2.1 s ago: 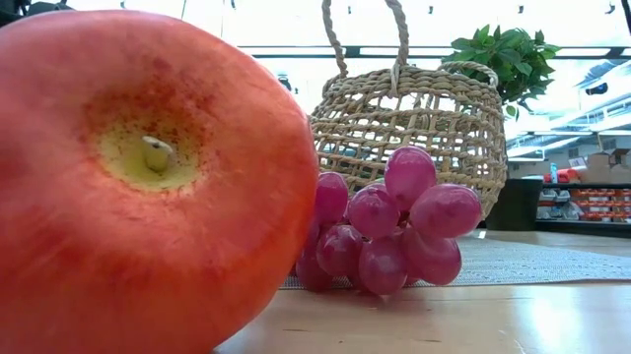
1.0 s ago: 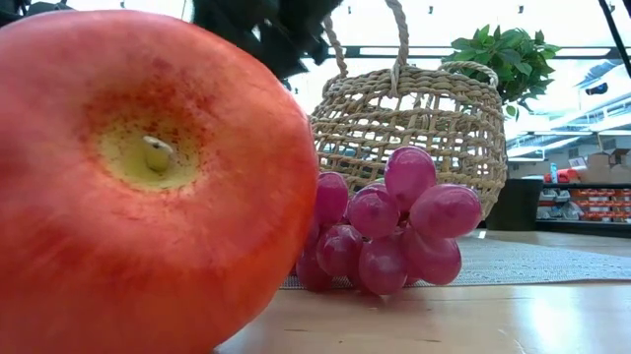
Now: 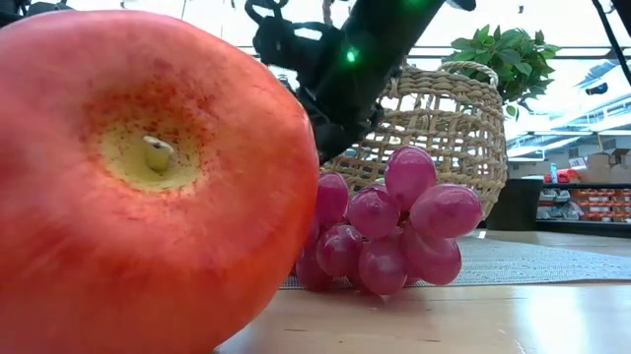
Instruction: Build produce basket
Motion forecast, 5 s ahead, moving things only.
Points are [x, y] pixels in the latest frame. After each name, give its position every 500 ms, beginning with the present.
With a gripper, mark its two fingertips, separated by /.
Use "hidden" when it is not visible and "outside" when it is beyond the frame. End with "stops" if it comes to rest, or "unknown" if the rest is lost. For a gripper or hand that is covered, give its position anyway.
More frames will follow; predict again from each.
red pomegranate: hidden hidden hidden hidden [233, 0] [213, 0] [170, 0] hidden hidden hidden hidden
woven basket: [399, 148] [405, 152] [401, 149] [389, 139] [374, 127] [366, 122] [364, 130] stops
robot's right gripper: [264, 184]/[303, 168] [267, 202]/[303, 185] [255, 186]/[290, 172] [246, 113]/[284, 109] outside/[257, 8] outside [202, 7]/[244, 40] outside outside outside outside

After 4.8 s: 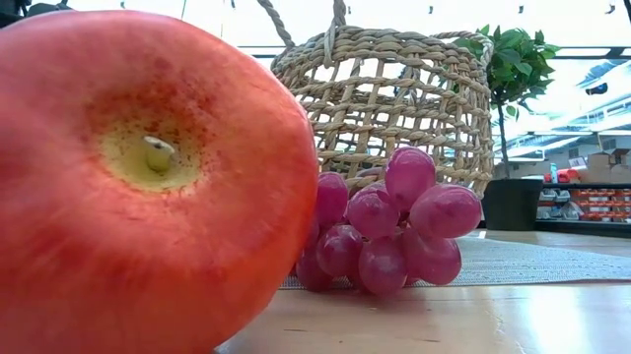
red pomegranate: hidden hidden [343, 14] [348, 14] [355, 14] [361, 24] [363, 64] [361, 85] [361, 101] [363, 119] [365, 137]
robot's right gripper: outside outside outside [340, 10]/outside [351, 18]/outside [358, 30]/outside [345, 47]/[364, 44] [332, 66]/[374, 83] [336, 80]/[379, 97] [337, 84]/[381, 103] [336, 101]/[373, 118]

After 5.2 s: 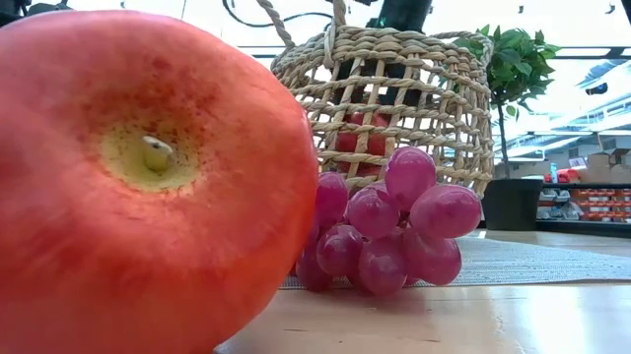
red-orange apple: [123, 189] [123, 189] [123, 189] [123, 189] [123, 189] [123, 189] [123, 189] [131, 190] [170, 197] hidden hidden
robot's right gripper: [334, 126]/[370, 141] [332, 124]/[371, 138] [312, 15]/[350, 35] outside outside outside outside outside/[145, 53] outside/[163, 134] [64, 178]/[195, 172] outside/[154, 94]

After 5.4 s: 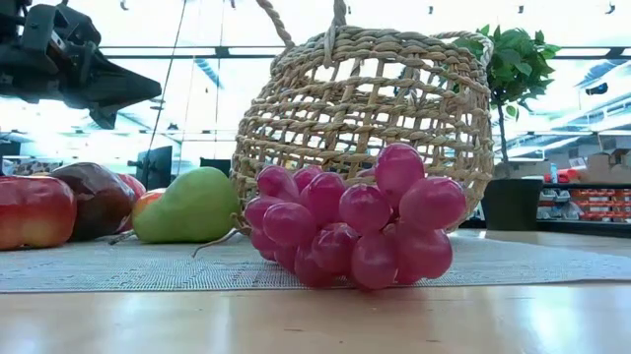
red-orange apple: hidden hidden hidden hidden hidden [350, 27] [353, 40] [358, 55] [375, 79] [407, 109] hidden
robot's right gripper: outside outside outside outside [343, 27]/[327, 12] [343, 40]/[320, 17] [336, 53]/[333, 39] [319, 61]/[354, 65] [322, 68]/[355, 74] [375, 126]/[398, 122] [381, 127]/[410, 123]

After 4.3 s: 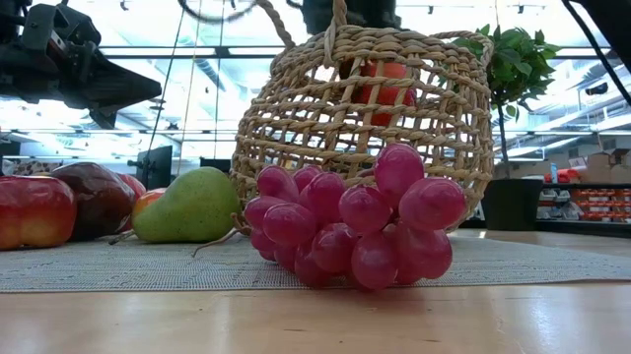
red-orange apple: [385, 93] [428, 125] hidden hidden hidden hidden hidden hidden hidden hidden hidden
robot's right gripper: [347, 103]/[375, 102] [388, 140]/[413, 133] [355, 53]/[391, 65] outside outside outside/[467, 6] outside outside/[492, 33] [551, 6]/[499, 51] [536, 43]/[494, 86] [536, 41]/[494, 86]

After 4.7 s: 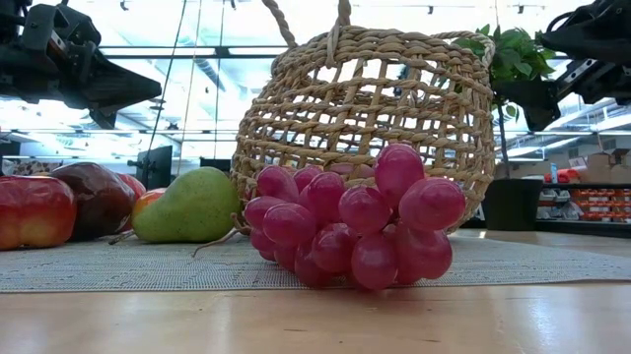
robot's left gripper: [159, 78]/[158, 75] [159, 78]/[158, 75] [159, 78]/[158, 75] [159, 78]/[158, 75] [159, 78]/[158, 75] [159, 78]/[158, 75] [159, 80]/[158, 75] [150, 80]/[150, 80] [145, 127]/[145, 121] [160, 138]/[159, 127] [167, 161]/[163, 148]

